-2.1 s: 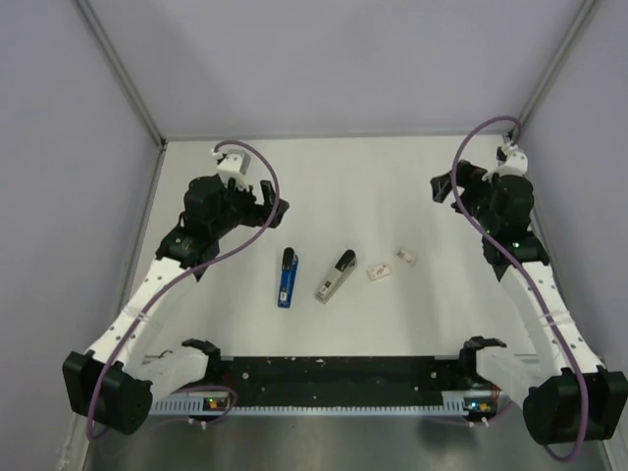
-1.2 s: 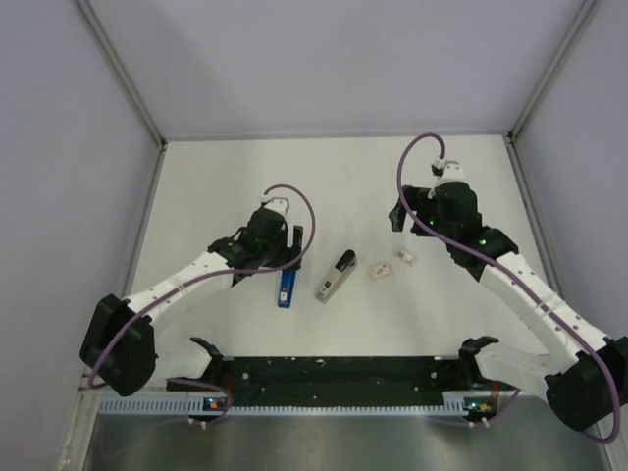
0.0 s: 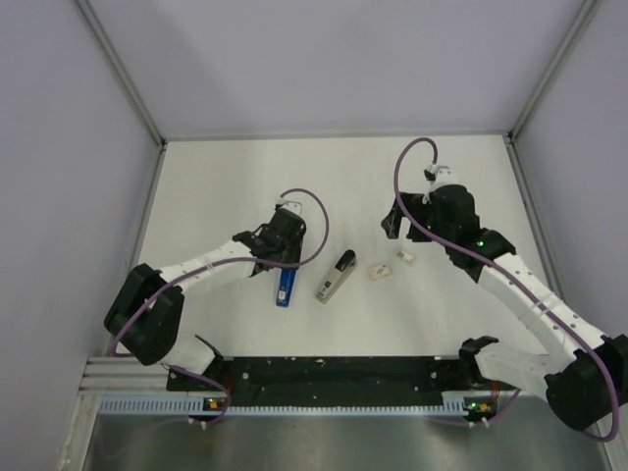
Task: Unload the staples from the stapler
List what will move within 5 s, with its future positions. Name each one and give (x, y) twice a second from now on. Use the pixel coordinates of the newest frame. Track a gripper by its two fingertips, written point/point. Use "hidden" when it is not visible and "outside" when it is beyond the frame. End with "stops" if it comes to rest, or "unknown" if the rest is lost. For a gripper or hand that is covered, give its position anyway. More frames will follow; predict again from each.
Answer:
blue stapler: (286, 277) (286, 277) (292, 268) (308, 262) (326, 267) (331, 268) (328, 264) (322, 263) (317, 255) (313, 245) (306, 241)
robot's left gripper: (280, 258)/(295, 260) (282, 259)/(292, 261) (285, 248)/(294, 251) (307, 250)/(315, 255) (322, 248)/(328, 255) (327, 247)/(333, 255) (323, 242)/(330, 249) (320, 237)/(327, 244) (320, 222)/(327, 229) (322, 207)/(330, 213) (315, 202)/(324, 207)
robot's right gripper: (383, 223)/(416, 223) (383, 225)/(415, 225) (372, 235)/(402, 231) (353, 236)/(372, 232) (346, 237)/(358, 235) (346, 242)/(354, 242) (349, 251)/(355, 251) (348, 257)/(354, 257) (342, 258)/(350, 259) (332, 271)/(343, 272) (309, 276)/(321, 278)

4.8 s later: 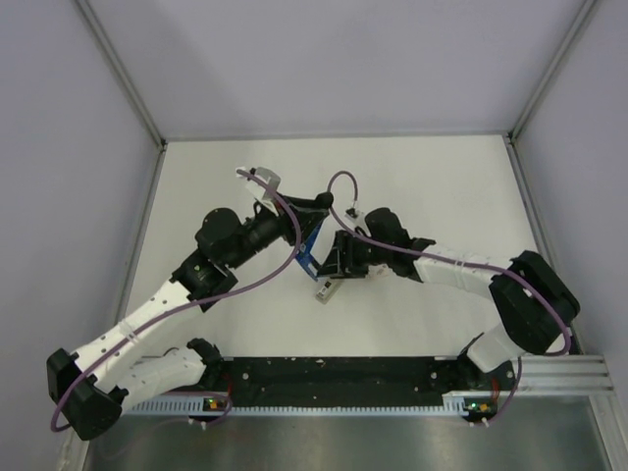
blue stapler: (310, 240) (298, 242) (286, 248) (281, 254) (276, 261) (280, 252) (285, 242) (281, 236) (275, 215) (278, 226) (272, 238)
robot's left gripper: (319, 203)/(327, 209) (304, 204)/(314, 207) (289, 212)/(300, 214) (286, 217)/(297, 219) (282, 211)/(293, 212) (281, 204)/(291, 205) (275, 209)/(285, 211) (267, 209)/(278, 210) (267, 188)/(278, 190) (273, 210)/(283, 212) (267, 218)/(276, 219)
robot's right gripper: (317, 274)/(329, 275) (302, 276)/(315, 279) (286, 279)/(299, 283) (280, 282)/(293, 287) (276, 279)/(289, 287) (281, 272)/(293, 280) (293, 264)/(306, 269) (317, 252)/(332, 253) (328, 256)/(345, 256) (345, 263)/(362, 264) (343, 264)/(363, 265)

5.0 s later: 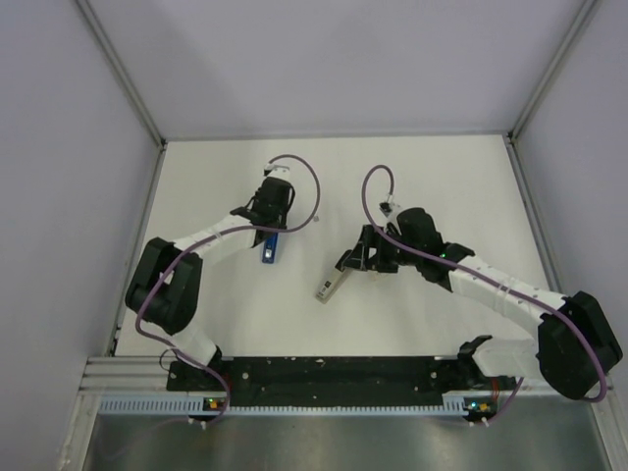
grey and black stapler: (336, 276) (336, 276) (336, 276) (336, 276) (336, 276) (335, 275) (340, 272) (342, 275) (337, 276) (330, 273) (324, 270)
robot's left gripper: (267, 217)/(277, 218) (263, 215)/(285, 218) (316, 222)/(337, 235) (334, 249)/(351, 265) (338, 255)/(355, 270) (343, 259)/(350, 266) (347, 252)/(354, 259) (349, 258)/(356, 265) (349, 256)/(355, 264) (346, 244)/(353, 251) (343, 240)/(351, 245)
robot's right gripper: (344, 264)/(363, 265) (344, 265)/(369, 264) (378, 246)/(410, 248) (391, 252)/(423, 254) (390, 258)/(422, 259) (389, 262)/(420, 263) (380, 268)/(406, 269) (370, 263)/(394, 266) (366, 263)/(390, 267) (351, 278)/(375, 281) (336, 286)/(359, 289)

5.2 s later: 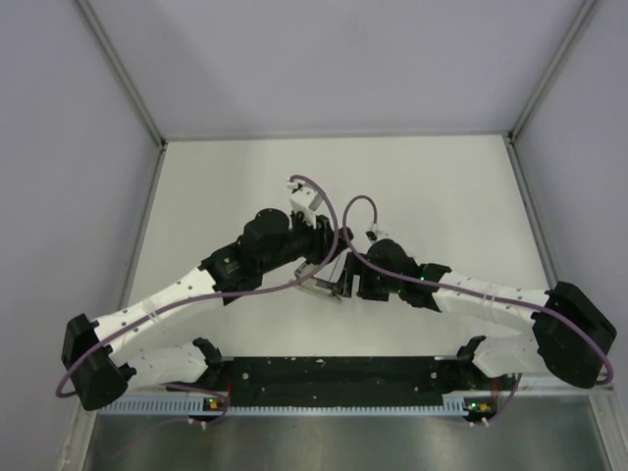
grey and black stapler: (322, 269) (311, 263) (309, 261) (312, 264) (315, 260) (317, 256) (314, 255) (316, 253) (320, 228) (310, 204) (251, 202)
robot's left gripper: (339, 235)/(347, 240) (325, 212)/(335, 215) (323, 205)/(333, 207) (327, 208)/(338, 210) (327, 210)/(337, 212) (325, 212)/(335, 214) (323, 212)/(334, 214) (323, 218)/(333, 219) (324, 214)/(334, 216) (311, 189)/(322, 191) (241, 189)/(252, 189)
robot's right gripper: (333, 291)/(356, 293) (318, 309)/(341, 309) (306, 309)/(328, 309) (308, 312)/(331, 311) (318, 304)/(346, 303) (326, 300)/(355, 298) (317, 300)/(347, 298) (317, 306)/(345, 304) (318, 303)/(346, 301) (330, 300)/(359, 295) (332, 302)/(361, 296)

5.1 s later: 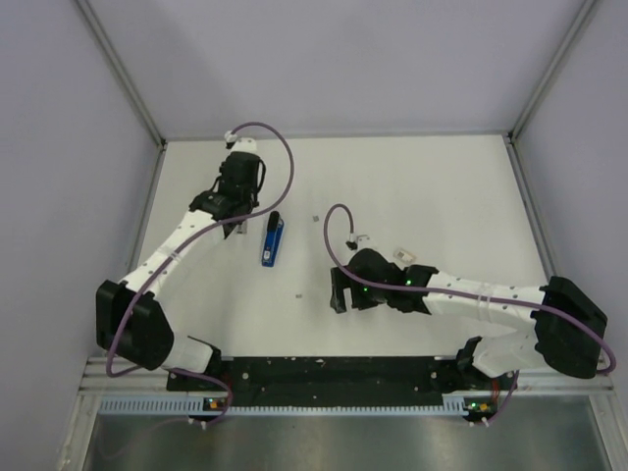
grey and black stapler: (243, 201) (247, 224) (252, 240) stops
robot's left gripper: (235, 192)/(246, 192) (245, 214)/(255, 215) (248, 224)/(258, 225) (240, 215)/(261, 216) (256, 212)/(276, 212) (265, 228)/(283, 230) (269, 232)/(287, 234) stops
robot's right gripper: (332, 303)/(360, 296) (335, 302)/(363, 293) (344, 300)/(371, 292) (348, 280)/(378, 272) (355, 243)/(385, 238) (317, 224)/(342, 219) (311, 220)/(331, 215) (311, 221)/(325, 217) (310, 221)/(317, 218) (313, 219)/(316, 218) (322, 224)/(324, 223)

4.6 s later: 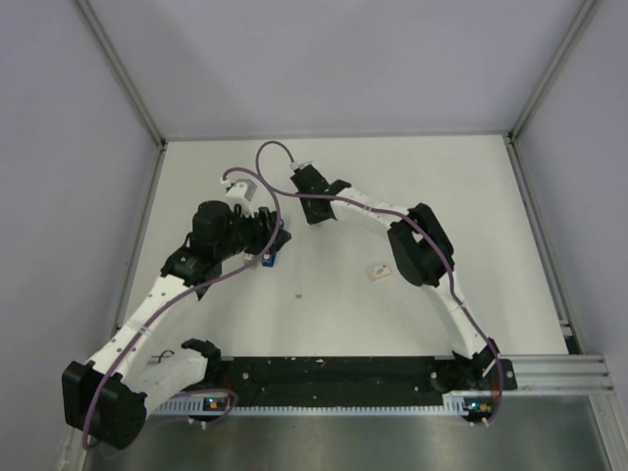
robot's left gripper: (273, 233)/(289, 235) (274, 234)/(290, 235) (276, 235)/(292, 237) (284, 239)/(300, 243) (287, 241)/(303, 245) (289, 243)/(305, 247) (290, 243)/(305, 247) (290, 243)/(305, 247) (290, 244)/(306, 248) (290, 244)/(306, 248) (283, 243)/(299, 247)
robot's right gripper: (314, 219)/(316, 218) (327, 228)/(330, 227) (374, 240)/(376, 239) (408, 246)/(411, 246) (410, 251)/(413, 250) (408, 257)/(411, 257) (408, 258)/(411, 257) (406, 259)/(408, 259) (402, 260)/(411, 259) (389, 236)/(402, 235) (337, 276)/(348, 270)

